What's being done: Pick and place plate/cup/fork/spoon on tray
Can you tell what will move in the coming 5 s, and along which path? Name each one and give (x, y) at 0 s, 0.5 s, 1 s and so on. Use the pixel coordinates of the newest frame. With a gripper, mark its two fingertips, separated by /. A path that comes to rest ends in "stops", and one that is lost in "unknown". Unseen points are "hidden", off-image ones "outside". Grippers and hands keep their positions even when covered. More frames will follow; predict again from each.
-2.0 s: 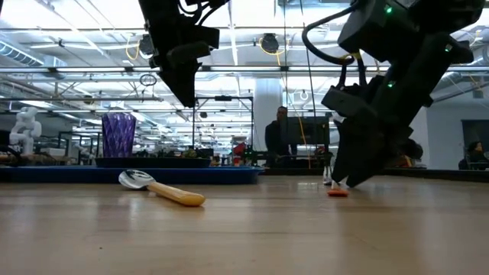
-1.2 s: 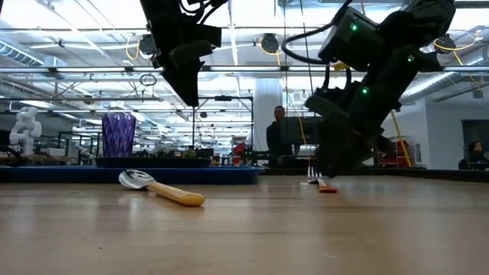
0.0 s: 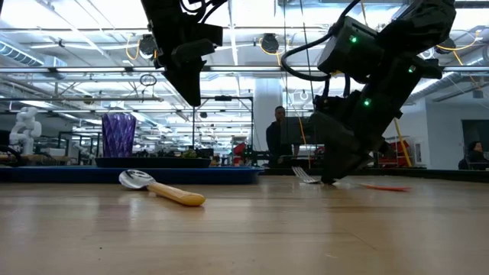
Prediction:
fork with orange handle: (351, 183) (333, 160) (284, 105) (251, 82) (216, 103) (220, 129) (227, 145) (233, 151) (236, 156) (234, 165) (233, 169)
robot's left gripper: (195, 104)/(199, 105) (195, 104)/(199, 105) (185, 58)/(190, 58) (182, 38)/(186, 37) (179, 37)/(183, 36) (180, 37)/(183, 37) (181, 39)/(185, 39) (182, 39)/(186, 38) (190, 35)/(194, 35) stops
robot's right gripper: (331, 179)/(334, 179) (321, 153)/(321, 153) (267, 92)/(267, 93) (243, 70)/(243, 70) (218, 95)/(218, 95) (225, 122)/(226, 122) (231, 134)/(231, 134) (239, 143)/(239, 144) (238, 151)/(240, 153) (233, 148)/(235, 150) (232, 128)/(237, 130)

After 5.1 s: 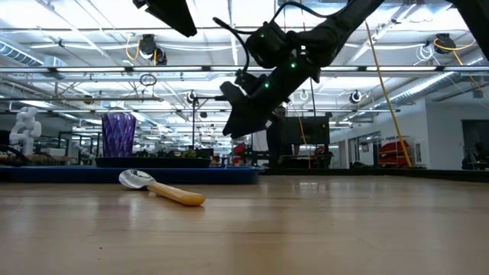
robot's left gripper: (192, 35)/(196, 35) (197, 34)/(201, 33) (197, 36)/(201, 35) (198, 41)/(203, 40) stops
robot's right gripper: (231, 131)/(238, 133) (232, 141)/(244, 143) (234, 147)/(246, 150) (234, 146)/(246, 150) (229, 152)/(239, 154) (230, 161)/(240, 163) (234, 167)/(241, 168) (234, 163)/(235, 163) (239, 154)/(240, 154) (239, 158)/(239, 158) (241, 165)/(241, 165)

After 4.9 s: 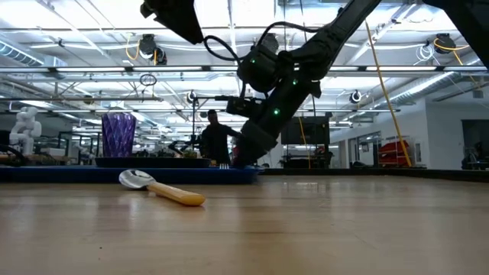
robot's left gripper: (198, 43)/(203, 42) (198, 43)/(203, 42) (198, 42)/(203, 42) (201, 40)/(206, 39) (202, 39)/(207, 38) (203, 39)/(208, 38) (207, 35)/(212, 34) (208, 32)/(213, 30) (210, 54)/(211, 49) (178, 142)/(165, 144) (183, 158)/(155, 167)
robot's right gripper: (241, 165)/(241, 165) (239, 167)/(239, 167) (235, 174)/(235, 174) (230, 169)/(230, 169) (230, 160)/(230, 160) (231, 171)/(231, 171) (231, 172)/(231, 172) (251, 117)/(251, 117) (330, 86)/(330, 86) (348, 88)/(348, 88) (361, 78)/(361, 78)

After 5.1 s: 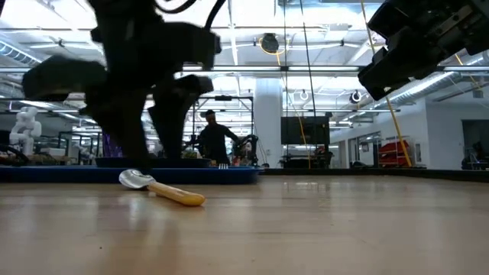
spoon with wooden handle: (161, 189) (161, 189) (157, 189) (189, 171) (221, 152) (252, 133) (253, 130) (253, 128) (255, 119) (258, 106) (261, 93)
robot's left gripper: (178, 164)/(150, 174) (162, 194)/(133, 205) (158, 203)/(146, 206) (177, 193)/(174, 194) (213, 166)/(211, 167) (236, 138)/(234, 139) (240, 131)/(237, 133) (241, 129)/(237, 132) (243, 118)/(239, 123) (236, 86)/(235, 101) (220, 52)/(230, 56)
robot's right gripper: (364, 77)/(364, 77) (360, 77)/(360, 77) (360, 77)/(360, 77) (342, 73)/(342, 73) (325, 90)/(321, 94) (301, 79)/(296, 92) (294, 108)/(293, 126) (284, 119)/(283, 134) (277, 131)/(277, 133) (272, 110)/(272, 111) (279, 97)/(279, 98)

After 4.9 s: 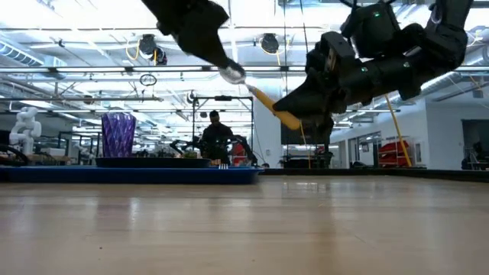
spoon with wooden handle: (260, 95) (264, 82) (259, 89) (244, 116) (240, 144) (238, 155) (236, 156) (236, 156) (238, 158) (242, 160) (248, 164)
blue tray: (130, 175) (130, 175) (130, 175) (130, 175) (130, 175) (130, 175) (130, 175) (130, 175) (130, 175) (134, 175) (140, 175)
robot's left gripper: (221, 56)/(229, 64) (217, 57)/(230, 59) (185, 87)/(195, 94) (174, 52)/(182, 56) (166, 25)/(172, 25) (164, 24)/(167, 24) (164, 25)/(165, 26) (162, 27)/(163, 28) (158, 30)/(158, 31) (150, 15)/(149, 14) (143, 3)/outside
robot's right gripper: (280, 107)/(280, 107) (272, 84)/(273, 85) (274, 96)/(274, 97) (245, 130)/(246, 131) (246, 153)/(247, 154) (248, 167)/(249, 168) (255, 176)/(257, 178) (258, 177)/(260, 179) (262, 180)/(264, 182) (261, 178)/(268, 186) (261, 162)/(272, 173)

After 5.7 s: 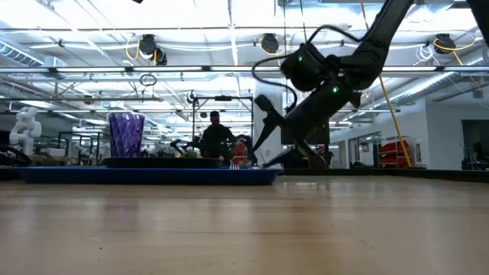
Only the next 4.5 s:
robot's left gripper: (144, 0)/outside (144, 0)/outside (165, 52)/(164, 49) (133, 84)/(132, 84) (121, 105)/(121, 106) (124, 103)/(124, 104) (125, 102)/(126, 103) (151, 68)/(150, 66) (159, 14)/(158, 12) (148, 34)/(148, 33)
robot's right gripper: (258, 148)/(269, 160) (252, 85)/(260, 98) (259, 92)/(264, 96) (242, 153)/(243, 153) (246, 162)/(246, 162) (242, 170)/(242, 170) (239, 153)/(239, 153) (268, 73)/(268, 73) (316, 44)/(316, 44) (343, 53)/(343, 53)

